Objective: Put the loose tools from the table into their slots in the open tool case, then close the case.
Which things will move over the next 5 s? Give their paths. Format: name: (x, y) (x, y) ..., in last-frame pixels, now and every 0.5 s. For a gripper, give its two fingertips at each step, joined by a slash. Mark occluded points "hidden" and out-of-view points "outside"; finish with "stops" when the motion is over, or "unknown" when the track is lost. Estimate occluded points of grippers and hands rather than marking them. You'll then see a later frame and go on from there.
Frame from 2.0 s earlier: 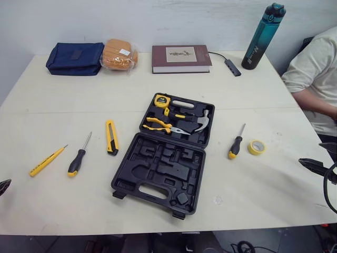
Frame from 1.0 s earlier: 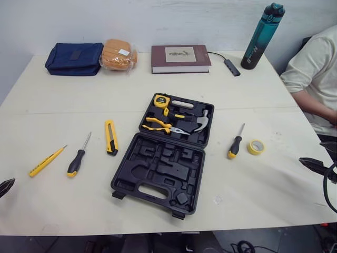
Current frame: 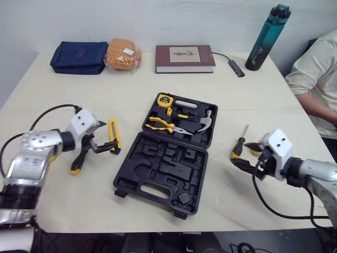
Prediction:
black plastic tool case: (166, 154) (166, 154) (169, 154) (171, 157) (174, 165) (176, 168) (177, 172) stops
left gripper: (107, 123)/(118, 142) (135, 128)/(134, 130) (142, 129)/(141, 132) (144, 135)/(142, 138) (125, 149)/(127, 155) (97, 157)/(105, 167) (68, 164)/(83, 180) (5, 185)/(27, 193) (34, 169)/(56, 176) (65, 160)/(84, 165) (71, 161)/(83, 164)
right gripper: (244, 144)/(230, 160) (221, 152)/(220, 154) (212, 150)/(211, 152) (210, 149)/(209, 153) (226, 149)/(222, 156) (252, 146)/(243, 159) (279, 143)/(264, 162) (323, 149)/(304, 164) (274, 123)/(262, 145) (202, 113)/(201, 144) (188, 117)/(187, 150)

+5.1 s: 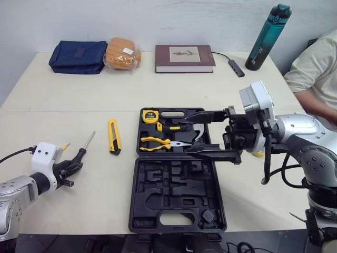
black and yellow screwdriver: (81, 154) (114, 144) (155, 155) (168, 165) stops
black and yellow screwdriver: hidden (239, 144) (241, 145) (245, 147) stops
left gripper: (73, 161)/(83, 164) (109, 146)/(115, 153) (147, 152)/(149, 163) (160, 161)/(159, 171) (160, 159)/(159, 173) (164, 158)/(162, 171) (168, 160)/(167, 164) (157, 160)/(158, 165) (123, 159)/(130, 168) (89, 159)/(101, 171) (85, 152)/(98, 169)
right gripper: (185, 118)/(184, 151) (194, 135)/(196, 165) (213, 147)/(210, 173) (224, 156)/(219, 181) (227, 156)/(221, 180) (226, 155)/(221, 180) (224, 155)/(218, 180) (233, 154)/(225, 178) (258, 152)/(248, 173) (284, 150)/(270, 168) (287, 151)/(270, 165)

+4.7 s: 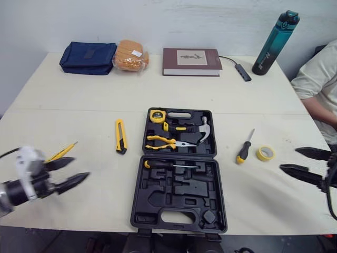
black and yellow screwdriver: (245, 147) (243, 146) (242, 145) (241, 144) (241, 144) (237, 141) (214, 142) (191, 161) (187, 174) stops
left gripper: (75, 158)/(90, 172) (91, 148)/(103, 167) (107, 139)/(116, 162) (139, 131)/(142, 160) (176, 124)/(175, 158) (181, 121)/(179, 156) (158, 141)/(157, 173) (134, 162)/(132, 193) (131, 165)/(129, 195) (136, 159)/(135, 190) (140, 157)/(140, 188)
right gripper: (294, 150)/(279, 167) (282, 151)/(263, 164) (269, 153)/(248, 161) (254, 150)/(233, 157) (241, 144)/(222, 153) (239, 143)/(227, 151) (225, 145)/(218, 154) (205, 160)/(202, 172) (200, 168)/(197, 181) (197, 160)/(195, 181) (192, 158)/(191, 180)

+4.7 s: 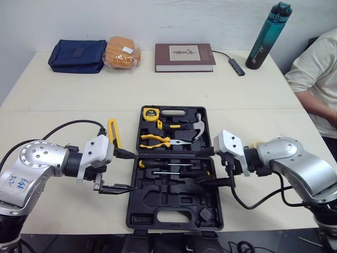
yellow voltage tester pen: hidden hidden hidden hidden (51, 160) (51, 160) (51, 160) (51, 160) (51, 160) (54, 162) (83, 166)
left gripper: (138, 157)/(138, 188) (141, 158)/(140, 189) (144, 158)/(142, 189) (147, 159)/(144, 190) (108, 158)/(118, 180) (22, 177)/(46, 184) (15, 177)/(39, 184) (31, 163)/(50, 174) (42, 157)/(55, 166) (49, 160)/(58, 166) (80, 163)/(85, 170)
right gripper: (195, 155)/(193, 181) (190, 161)/(189, 179) (185, 167)/(185, 177) (180, 172)/(181, 176) (221, 159)/(217, 166) (302, 151)/(286, 165) (313, 145)/(294, 160) (220, 131)/(214, 159) (190, 134)/(192, 169) (188, 132)/(190, 166) (191, 138)/(194, 172)

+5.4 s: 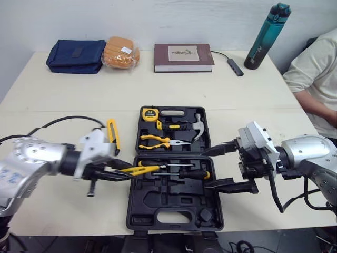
yellow voltage tester pen: (138, 170) (153, 178) (160, 180) stops
left gripper: (133, 167)/(135, 177) (151, 174)/(151, 184) (157, 174)/(158, 188) (161, 170)/(160, 189) (164, 168)/(162, 186) (163, 177)/(162, 182) (150, 168)/(152, 177) (133, 155)/(138, 172) (119, 148)/(129, 164) (107, 145)/(123, 154) (95, 142)/(117, 145)
right gripper: (200, 154)/(204, 186) (201, 162)/(203, 194) (202, 163)/(203, 196) (202, 163)/(202, 196) (202, 162)/(201, 194) (200, 160)/(200, 192) (216, 155)/(213, 183) (235, 149)/(228, 173) (240, 142)/(232, 165) (235, 135)/(228, 159) (230, 127)/(223, 153)

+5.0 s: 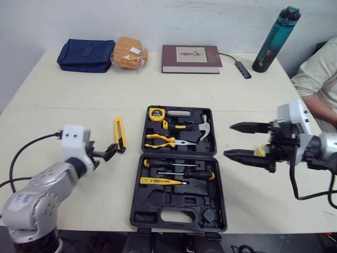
yellow utility knife: (120, 135) (120, 135) (122, 134) (124, 133) (110, 127) (140, 147) (174, 198) (181, 200) stops
left gripper: (95, 142)/(117, 145) (110, 135)/(130, 137) (115, 136)/(137, 138) (119, 137)/(130, 137) (103, 132)/(114, 135) (130, 148)/(134, 159) (163, 189)/(161, 205) (172, 190)/(170, 204) (168, 181)/(164, 202) (175, 187)/(172, 201) (183, 197)/(182, 200)
right gripper: (230, 127)/(223, 153) (190, 132)/(192, 167) (187, 128)/(185, 160) (188, 125)/(185, 157) (199, 128)/(197, 158) (219, 144)/(212, 171) (232, 168)/(227, 196) (232, 169)/(226, 197) (229, 169)/(223, 196) (222, 171)/(217, 200) (216, 174)/(213, 204)

